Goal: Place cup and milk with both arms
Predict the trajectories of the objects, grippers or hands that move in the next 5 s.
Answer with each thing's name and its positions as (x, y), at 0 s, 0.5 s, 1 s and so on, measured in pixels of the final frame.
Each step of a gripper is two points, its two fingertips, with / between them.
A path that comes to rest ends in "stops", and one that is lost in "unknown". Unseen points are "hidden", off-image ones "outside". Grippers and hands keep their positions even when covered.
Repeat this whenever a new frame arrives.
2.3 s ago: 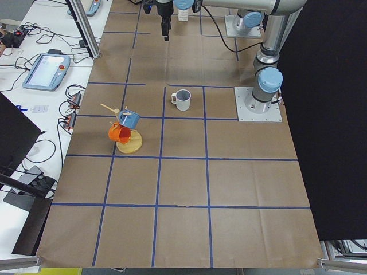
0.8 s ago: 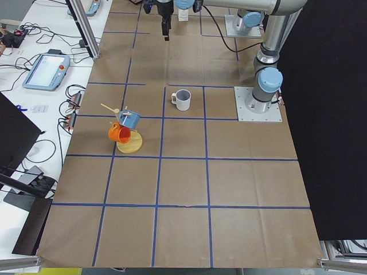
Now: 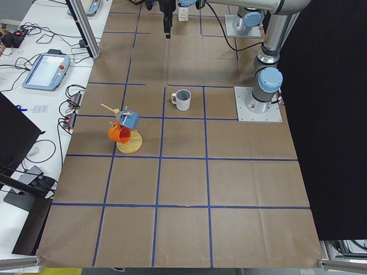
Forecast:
white mug: (182, 100) (182, 100) (182, 100) (182, 100) (182, 100) (182, 100) (182, 100) (182, 100) (182, 100) (172, 92) (157, 78)
robot's left gripper: (169, 38)/(170, 28) (167, 38)/(168, 28) (170, 47)/(172, 37) (179, 69)/(180, 58) (185, 88)/(186, 75) (184, 102)/(184, 90) (183, 105)/(183, 92) (182, 108)/(182, 95) (182, 106)/(182, 101) (178, 101)/(178, 100) (157, 78)/(157, 78)

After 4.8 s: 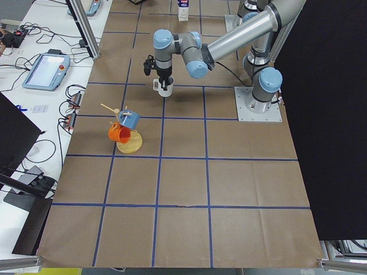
white mug: (165, 87) (147, 67) (139, 58) stops
robot's left gripper: (166, 89)/(166, 89) (146, 67)/(146, 67) (137, 57)/(137, 56) (140, 58)/(140, 58) (141, 59)/(141, 59) (141, 62)/(142, 57) (139, 56)/(141, 46) (136, 40)/(138, 30) (147, 25)/(148, 14) (169, 28)/(170, 19) (178, 41)/(178, 31)

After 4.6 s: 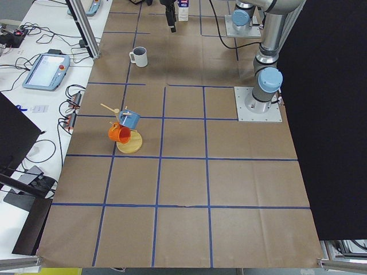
blue and white milk carton: (183, 9) (183, 9) (183, 9) (183, 9) hidden hidden (151, 7) (146, 16) (139, 27) (139, 33) (141, 39)
robot's left gripper: (174, 32)/(174, 23) (178, 42)/(178, 32) (178, 41)/(177, 30) (180, 41)/(180, 30) stops
robot's right gripper: outside outside outside outside outside outside outside (142, 8)/(143, 3) (138, 18)/(139, 14) (137, 26)/(139, 21) (139, 34)/(140, 28)

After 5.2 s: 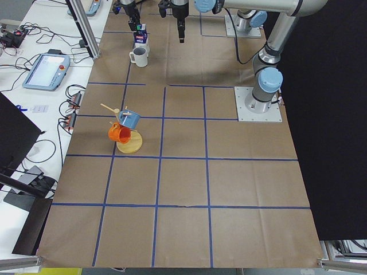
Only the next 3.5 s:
robot's right gripper: (138, 34)/(140, 28) (135, 23)/(138, 14) (144, 2)/outside outside outside outside outside outside

